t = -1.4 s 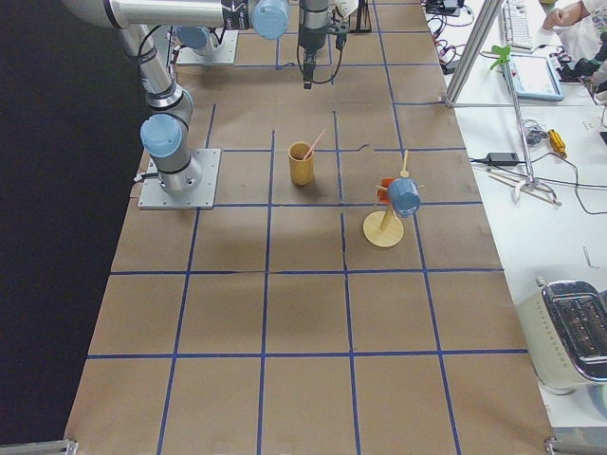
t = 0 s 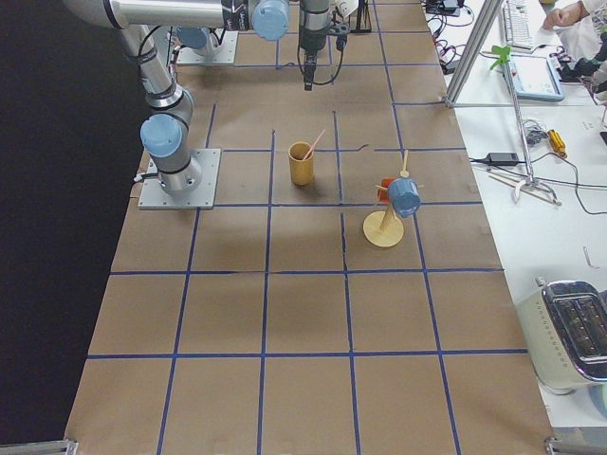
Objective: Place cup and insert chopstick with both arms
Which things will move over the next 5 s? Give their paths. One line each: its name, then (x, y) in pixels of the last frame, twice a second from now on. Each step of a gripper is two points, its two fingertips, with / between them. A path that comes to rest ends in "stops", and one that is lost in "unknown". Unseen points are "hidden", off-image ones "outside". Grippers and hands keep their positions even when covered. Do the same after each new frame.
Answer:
light blue cup: hidden hidden hidden (310, 37) (310, 37) (311, 36) (319, 39) (327, 64) (331, 83) (331, 90) (331, 92)
pink chopstick: (309, 152) (309, 152) (309, 152) (309, 152) (309, 152) (309, 152) (309, 152) (309, 151) (307, 141) (302, 120) (306, 104)
left gripper: (308, 90)/(308, 86) (311, 108)/(310, 104) (313, 127)/(313, 122) (316, 145)/(315, 140) (317, 147)/(316, 142) (319, 145)/(318, 141) (321, 141)/(319, 139) (323, 134)/(322, 132) (324, 121)/(324, 119) (322, 104)/(322, 102) (327, 87)/(327, 85)
right gripper: outside outside outside (310, 25)/(310, 21) (308, 36)/(308, 31) (310, 38)/(311, 32) (319, 42)/(320, 35) (327, 67)/(327, 59) (331, 85)/(331, 77) (331, 90)/(331, 82) outside

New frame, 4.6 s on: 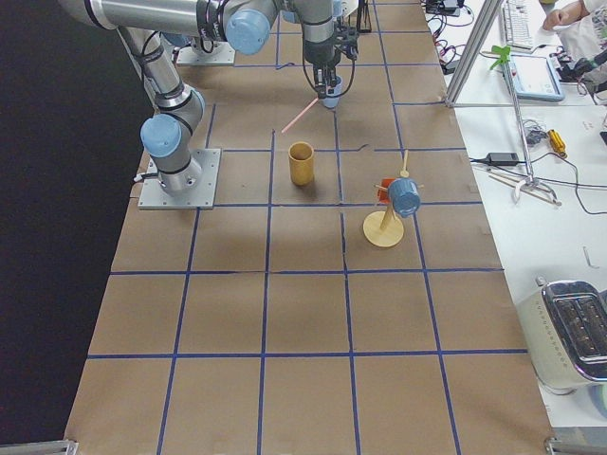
pink chopstick: (301, 115) (308, 99) (314, 84) (322, 71) (330, 69) (338, 66) (340, 73) (340, 79) stops
left gripper: (322, 99)/(322, 97) (329, 83)/(329, 81) (337, 67)/(337, 65) (344, 54)/(344, 52) (352, 51)/(352, 49) (359, 48)/(359, 46) (359, 55)/(359, 53) (356, 61)/(356, 58) (353, 60)/(353, 56) (351, 50)/(351, 46) (344, 59)/(344, 55)

